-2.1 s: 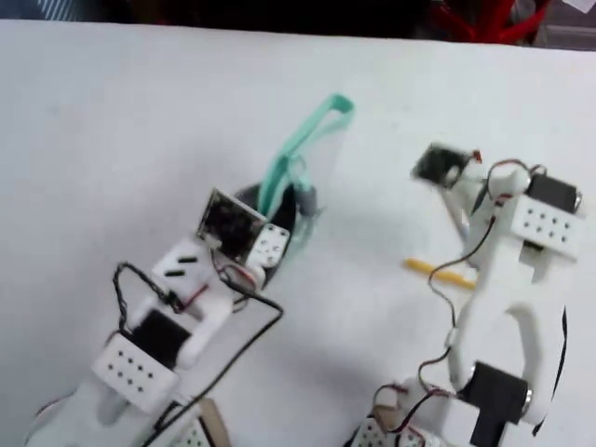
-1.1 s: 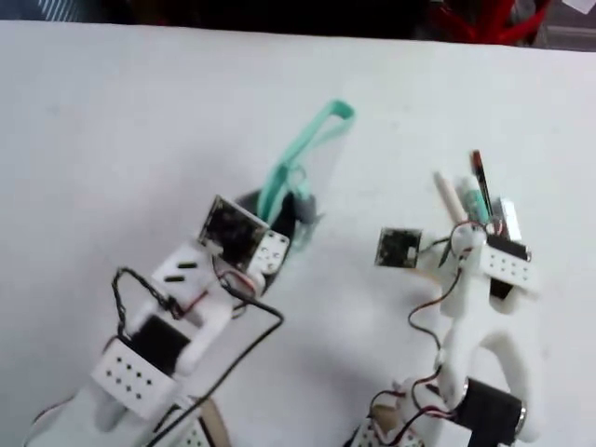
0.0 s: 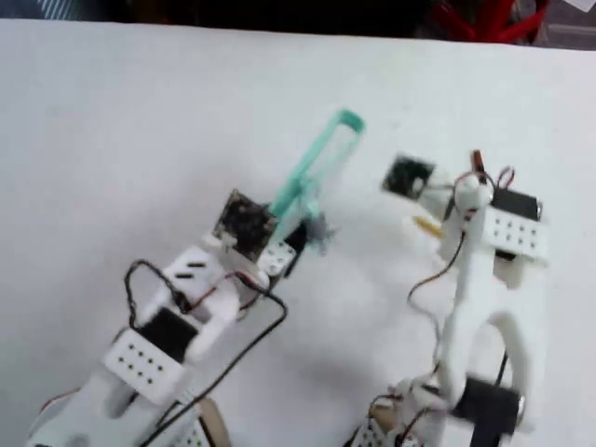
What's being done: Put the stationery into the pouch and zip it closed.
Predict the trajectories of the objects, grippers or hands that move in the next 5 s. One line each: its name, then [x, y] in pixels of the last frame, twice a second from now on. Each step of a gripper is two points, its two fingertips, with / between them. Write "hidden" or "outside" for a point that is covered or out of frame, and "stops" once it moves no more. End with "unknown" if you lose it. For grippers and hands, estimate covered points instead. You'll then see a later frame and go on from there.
translucent pouch with teal zipper: [312, 186] [306, 198] [299, 206] [286, 204] [274, 198] stops
yellow pen: [466, 246] [418, 132] [372, 69] [328, 101] [300, 139] hidden hidden hidden hidden hidden hidden
left gripper: [286, 201]/[308, 220] [278, 208]/[301, 230] [270, 210]/[295, 235] [256, 207]/[285, 230] [242, 204]/[276, 224] stops
right gripper: [467, 252]/[471, 241] [415, 109]/[432, 102] [365, 36]/[389, 33] [316, 85]/[340, 83] [321, 121]/[350, 115] [406, 98]/[448, 94] [468, 139]/[510, 138] [503, 209]/[538, 211] [496, 218]/[521, 218] [504, 203]/[524, 203] [523, 177]/[542, 178]

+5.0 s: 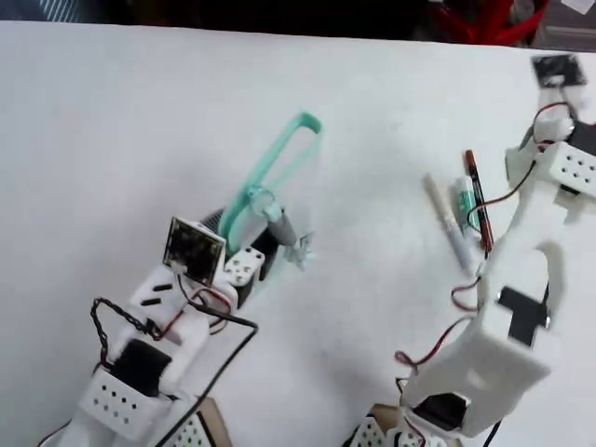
small white eraser: hidden [329, 75] [314, 88] [288, 114] [279, 103] hidden hidden hidden hidden hidden hidden
right gripper: [523, 177]/[542, 178] [381, 106]/[405, 103] [300, 87]/[327, 80] [274, 113]/[300, 103] [266, 100]/[291, 93] [279, 124]/[314, 110] [315, 155]/[359, 136] [419, 178]/[463, 169] [456, 199]/[494, 195] [452, 194]/[485, 194] [448, 196]/[476, 196]

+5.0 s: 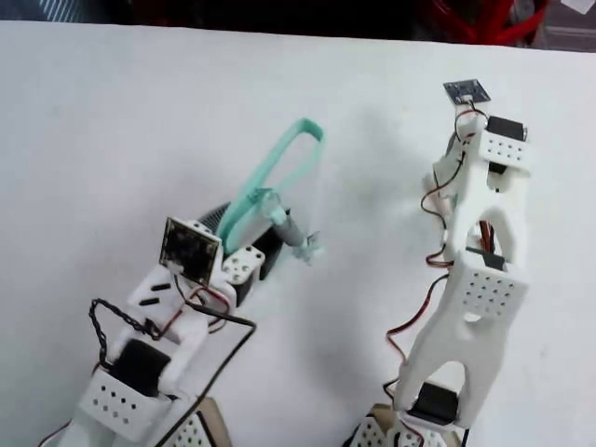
green and white glue stick: [463, 208] [454, 206] [459, 191] [436, 163] [369, 146] [329, 130] [290, 115] [279, 113] hidden hidden hidden
right gripper: [448, 196]/[476, 196] [443, 198]/[465, 196] [448, 182]/[467, 178] [423, 153]/[444, 148] [353, 141]/[377, 132] [310, 121]/[335, 111] [267, 102]/[294, 89] [268, 109]/[300, 94] [297, 134]/[343, 111] [393, 155]/[434, 143] [480, 174]/[513, 175]

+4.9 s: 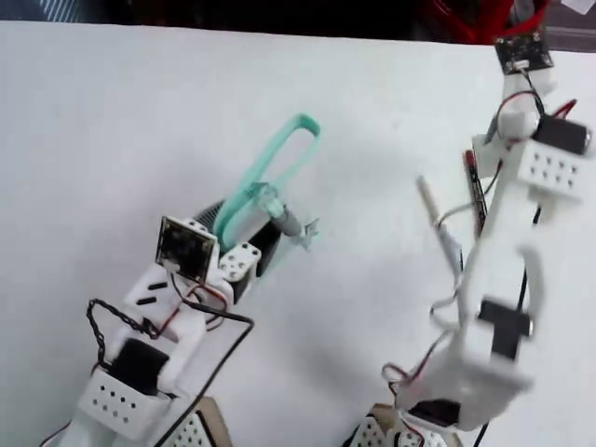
red and black pen: [480, 200] [480, 200] hidden hidden hidden [308, 65] [272, 71] [275, 69] [281, 60] [279, 55] [275, 54]
right gripper: [482, 171]/[517, 172] [469, 184]/[497, 185] [464, 170]/[485, 171] [460, 149]/[477, 149] [434, 122]/[446, 119] [319, 64]/[332, 57] [257, 57]/[272, 48] [259, 54]/[275, 46] [266, 37]/[282, 33] [263, 31]/[279, 28] [258, 28]/[275, 25]

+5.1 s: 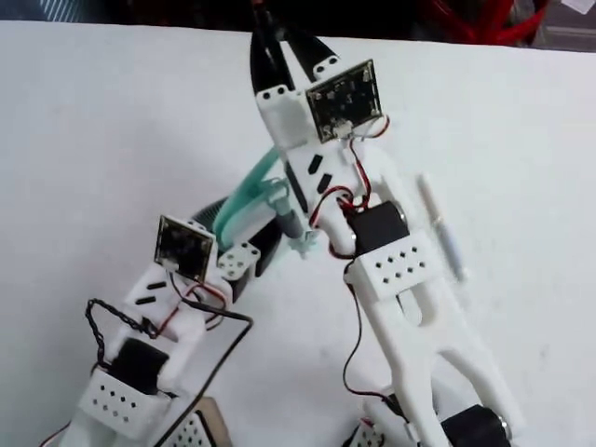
red and black pen: [274, 54] [296, 101] hidden hidden hidden hidden hidden hidden hidden hidden hidden
white and grey pen: [442, 227] [442, 227] hidden hidden hidden [442, 227] [442, 227] [440, 227] [444, 202] [416, 187] [365, 144]
left gripper: [234, 196]/[278, 215] [227, 192]/[275, 211] [224, 191]/[273, 210] stops
right gripper: [257, 27]/[274, 24] [285, 85]/[300, 78] [314, 95]/[339, 83] [342, 105]/[378, 88] [393, 142]/[433, 127] [438, 193]/[472, 188] [427, 199]/[454, 197] [423, 199]/[441, 197] [423, 164]/[437, 161] [391, 153]/[405, 146] [340, 115]/[361, 105]

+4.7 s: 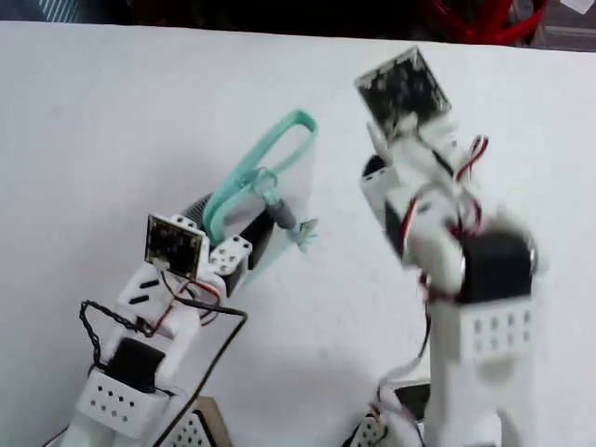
translucent pouch with teal zipper: [264, 195] [264, 195] [264, 195] [264, 195] [264, 195] [263, 194] [262, 193] [260, 191] [254, 187] stops
white and grey pen: [398, 184] [344, 117] [301, 63] hidden hidden hidden hidden hidden hidden hidden hidden
left gripper: [220, 191]/[271, 208] [220, 191]/[271, 208] [220, 191]/[271, 208] [220, 191]/[271, 208] [220, 191]/[271, 208] [220, 191]/[271, 207] [220, 191]/[270, 207] [219, 191]/[269, 204] [222, 191]/[259, 195] [226, 191]/[253, 189] [229, 191]/[255, 191]
right gripper: [374, 157]/[389, 149] [317, 88]/[343, 76] [272, 36]/[307, 21] [273, 60]/[313, 38] [274, 84]/[320, 56] [266, 129]/[309, 97] [253, 186]/[288, 155] [253, 207]/[274, 187] [274, 172]/[287, 162] [271, 136]/[284, 125] [262, 94]/[275, 85]

